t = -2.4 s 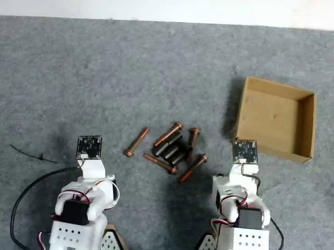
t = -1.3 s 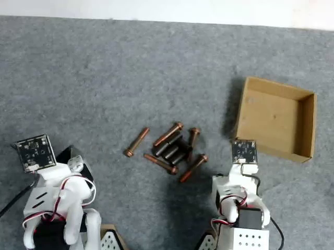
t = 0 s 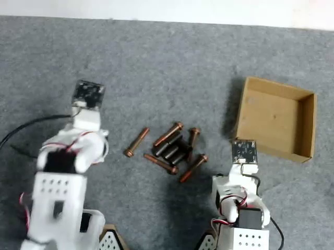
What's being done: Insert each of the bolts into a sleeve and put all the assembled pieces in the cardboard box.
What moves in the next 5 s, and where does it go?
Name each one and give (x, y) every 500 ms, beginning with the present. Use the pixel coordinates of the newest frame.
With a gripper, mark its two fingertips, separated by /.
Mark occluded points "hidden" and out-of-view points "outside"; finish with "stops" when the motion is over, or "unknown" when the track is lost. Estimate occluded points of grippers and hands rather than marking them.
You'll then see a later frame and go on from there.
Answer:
black sleeve: (178, 158) (178, 158) (178, 158) hidden hidden (177, 160) (177, 163) (176, 165) (175, 167) stops
left gripper: (92, 135)/(97, 135) (111, 140)/(115, 141) (95, 140)/(99, 140) stops
right gripper: (235, 169)/(239, 169) (235, 169)/(239, 169) (231, 163)/(235, 162) (180, 144)/(187, 140) (178, 148)/(188, 141) (176, 151)/(190, 142) (177, 151)/(190, 143) (178, 151)/(191, 144) stops

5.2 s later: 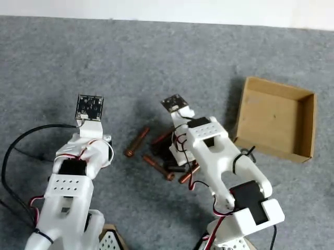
copper bolt: (159, 168) (159, 168) (159, 168) (159, 168) (157, 170) (153, 173) (153, 173) (152, 173) (152, 173) (153, 174) (154, 178)
left gripper: (95, 140)/(99, 140) (111, 141)/(118, 146) (127, 143)/(138, 151) (136, 145)/(150, 155) (135, 145)/(149, 157) (133, 146)/(146, 158) (133, 146)/(146, 158) (133, 144)/(147, 157) (132, 142)/(138, 146) (118, 146)/(124, 149) (117, 156)/(119, 161)

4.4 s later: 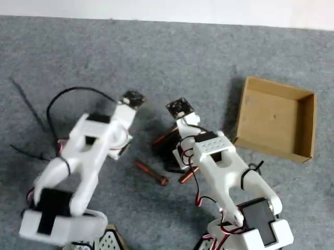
copper bolt: hidden hidden hidden hidden (125, 134) (125, 130) (125, 127) (124, 125) stops
left gripper: (119, 143)/(125, 146) (116, 157)/(120, 163) (117, 148)/(119, 155) (118, 140)/(119, 146) (118, 131)/(119, 137) (117, 124)/(121, 130) (116, 117)/(123, 122) (115, 117)/(126, 118) (116, 128)/(129, 120) (114, 133)/(127, 120) (111, 131)/(121, 119)

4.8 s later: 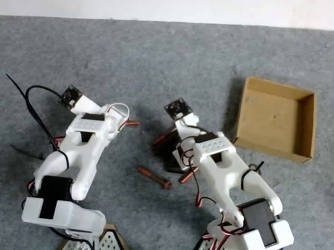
copper bolt: (123, 124) (123, 124) (116, 131) (112, 136) (118, 133) (122, 127) (130, 135) (132, 140) (134, 142) (141, 154) (151, 163)
black sleeve: hidden hidden hidden hidden (160, 156) (156, 154) (151, 158) (150, 159) (149, 160) (150, 163) (152, 163)
left gripper: (110, 132)/(122, 118) (113, 129)/(119, 120) (108, 133)/(113, 126) (105, 135)/(109, 129) (108, 127)/(112, 122) (111, 121)/(117, 116) (120, 127)/(126, 122) (124, 131)/(129, 127) (126, 133)/(132, 130) (135, 145)/(140, 141) (142, 153)/(158, 148)
right gripper: (180, 149)/(188, 144) (180, 149)/(188, 144) (175, 154)/(183, 149) (168, 158)/(175, 152) (157, 159)/(164, 152) (152, 157)/(159, 151) (148, 161)/(154, 154) (146, 162)/(153, 156) (146, 163)/(153, 156) (146, 166)/(153, 160) (148, 166)/(155, 159)

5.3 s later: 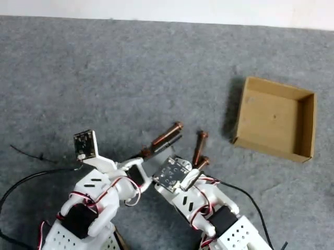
copper bolt: (157, 165) (189, 149) (243, 122) (262, 120) (256, 127) (254, 123) hidden hidden (255, 133) stops
black sleeve: (153, 161) (185, 143) (243, 116) (264, 115) (259, 122) (257, 118) hidden hidden (255, 129) stops
left gripper: (145, 153)/(172, 147) (122, 137)/(153, 123) (116, 130)/(143, 116) (116, 131)/(146, 117) (119, 128)/(151, 115) (119, 127)/(149, 113) (119, 127)/(149, 113) (113, 124)/(141, 108) (106, 122)/(133, 104) (101, 119)/(125, 100) (98, 119)/(121, 98)
right gripper: (149, 164)/(157, 157) (180, 144)/(189, 140) (237, 113)/(247, 114) (257, 111)/(267, 114) (253, 121)/(262, 124) (250, 118)/(261, 122) (249, 121)/(265, 127) (213, 136)/(227, 136) (177, 151)/(188, 146) (170, 158)/(181, 151) (180, 160)/(191, 155)

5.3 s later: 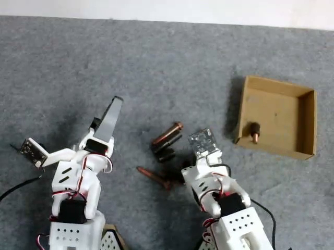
right gripper: (186, 161)/(198, 157) (188, 162)/(200, 158) (188, 162)/(200, 158) (188, 162)/(200, 158) (191, 162)/(202, 158) (193, 163)/(206, 159) (193, 165)/(206, 163) (192, 167)/(205, 168) (191, 168)/(205, 170) stops

